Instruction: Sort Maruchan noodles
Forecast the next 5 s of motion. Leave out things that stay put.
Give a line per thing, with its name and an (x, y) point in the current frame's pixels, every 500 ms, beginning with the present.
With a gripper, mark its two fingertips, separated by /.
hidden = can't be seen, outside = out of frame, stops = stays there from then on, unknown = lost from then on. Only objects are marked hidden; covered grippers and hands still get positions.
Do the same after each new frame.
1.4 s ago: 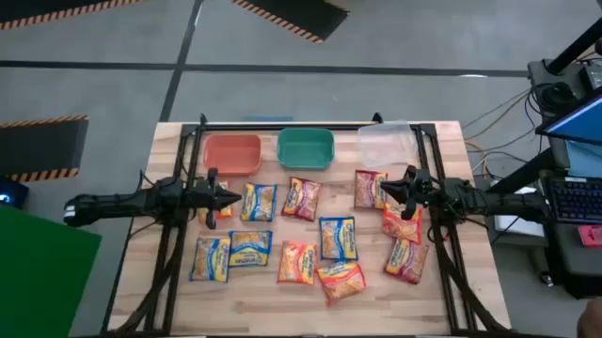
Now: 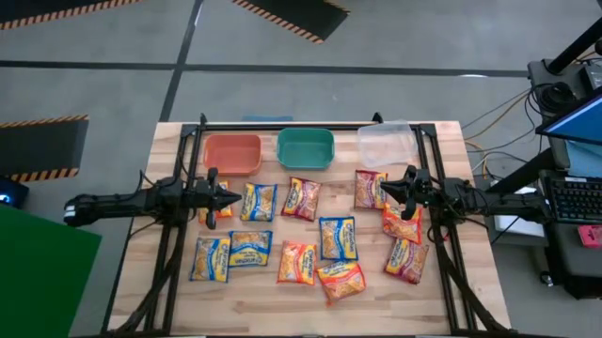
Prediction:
robot's left gripper: (242, 197)/(242, 197) (242, 198)/(242, 198) (242, 197)/(242, 197) (226, 181)/(226, 181) (259, 208)/(259, 208) (271, 217)/(271, 217) (274, 218)/(274, 218) (297, 220)/(297, 220) (293, 216)/(293, 216) (293, 212)/(293, 212) (293, 202)/(293, 202)
robot's right gripper: (378, 189)/(378, 188) (378, 189)/(378, 188) (380, 180)/(380, 179) (375, 181)/(376, 180) (366, 187)/(366, 186) (357, 186)/(357, 185) (352, 193)/(352, 192) (352, 218)/(352, 217) (344, 196)/(345, 195) (332, 189)/(340, 181) (337, 195)/(345, 190)

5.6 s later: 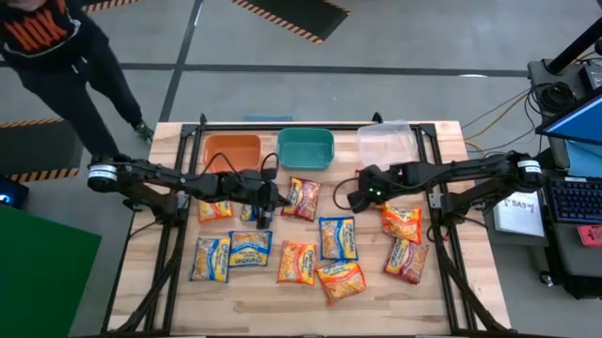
robot's right gripper: (355, 202)/(365, 199) (325, 199)/(333, 193) (322, 193)/(330, 186) (316, 187)/(325, 182) (315, 188)/(323, 183) (315, 187)/(323, 182) (315, 187)/(323, 183) (313, 191)/(323, 185) (302, 194)/(313, 187) (297, 197)/(303, 192) (299, 196)/(299, 196)

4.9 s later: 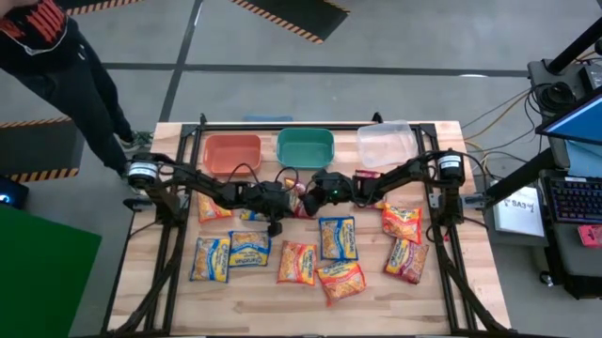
maroon noodle packet: (300, 199) (294, 197) (307, 169) (320, 142) (324, 133) (324, 137) (324, 140) (324, 143) stops
robot's left gripper: (293, 215)/(293, 215) (286, 206)/(286, 206) (280, 182)/(280, 182) (278, 176)/(278, 176) (272, 175)/(272, 175) (271, 176)/(271, 176) (272, 175)/(272, 175) (272, 175)/(272, 175) (272, 175)/(272, 175) (276, 174)/(276, 174) (298, 170)/(298, 170)
robot's right gripper: (299, 196)/(300, 195) (297, 191)/(297, 191) (323, 143)/(323, 143) (325, 134)/(325, 134) (319, 138)/(319, 138) (318, 140)/(323, 138) (321, 139)/(329, 136) (319, 141)/(328, 138) (319, 144)/(329, 139) (331, 160)/(340, 152) (348, 194)/(352, 182)

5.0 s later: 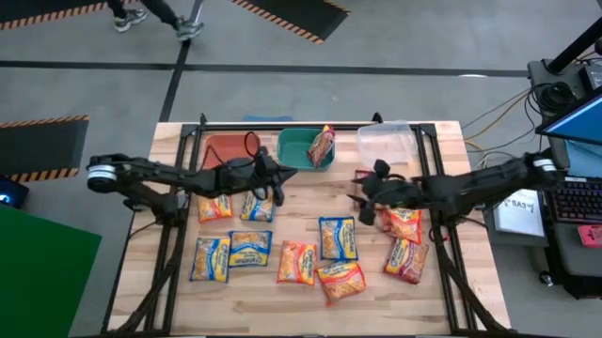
robot's left gripper: (298, 170)/(298, 170) (314, 166)/(314, 167) (319, 141)/(325, 150) (329, 133)/(336, 142) (327, 138)/(329, 140) (332, 132)/(332, 132) (328, 148)/(328, 148) (328, 149)/(330, 150) (330, 148)/(334, 152) (320, 159)/(323, 165) (276, 197)/(279, 202)
robot's right gripper: (348, 194)/(352, 182) (370, 192)/(371, 179) (370, 195)/(371, 182) (370, 195)/(371, 182) (370, 192)/(372, 179) (370, 192)/(372, 179) (370, 192)/(372, 179) (370, 191)/(372, 178) (370, 191)/(372, 178) (372, 192)/(374, 179) (373, 188)/(376, 175)

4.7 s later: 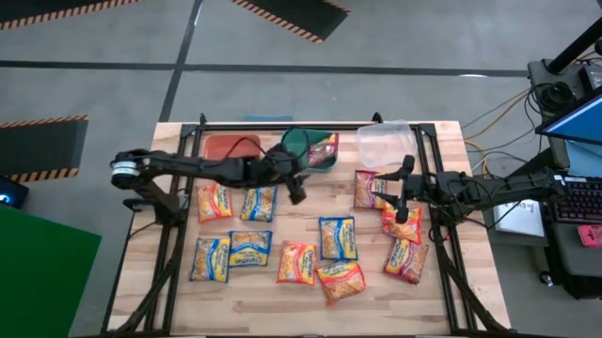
blue noodle packet: (259, 202) (259, 202) (259, 202) (259, 202) (259, 202) (261, 190) (264, 162) (258, 131) (254, 133) (250, 144) (249, 152)
robot's left gripper: (304, 170)/(307, 176) (269, 205)/(272, 210) (263, 203)/(267, 207) (266, 200)/(274, 208) (267, 202)/(273, 208) (276, 204)/(276, 204) (269, 168)/(269, 168) (251, 122)/(251, 122) (248, 130)/(248, 130) (250, 142)/(250, 142) (252, 149)/(252, 149)

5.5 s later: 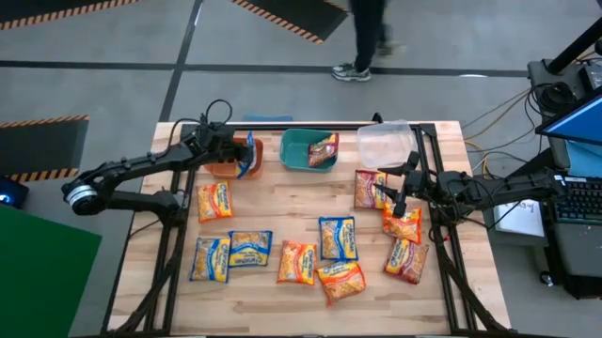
orange noodle packet: (402, 223) (402, 223) (402, 223) (402, 223) (402, 223) (402, 223) (402, 223) (402, 223) (402, 223) (397, 218) (393, 214)
robot's left gripper: (249, 150)/(249, 150) (254, 148)/(255, 148) (251, 145)/(256, 147) (254, 145)/(259, 147) (275, 153)/(278, 158) (282, 184)/(283, 190) stops
robot's right gripper: (374, 183)/(377, 171) (374, 183)/(377, 171) (374, 183)/(377, 171) (374, 184)/(377, 171) (373, 182)/(376, 172) (364, 197)/(367, 193) (391, 223)/(397, 219) (389, 228)/(400, 221) (388, 225)/(397, 217) (393, 221)/(393, 221) (390, 209)/(391, 209)

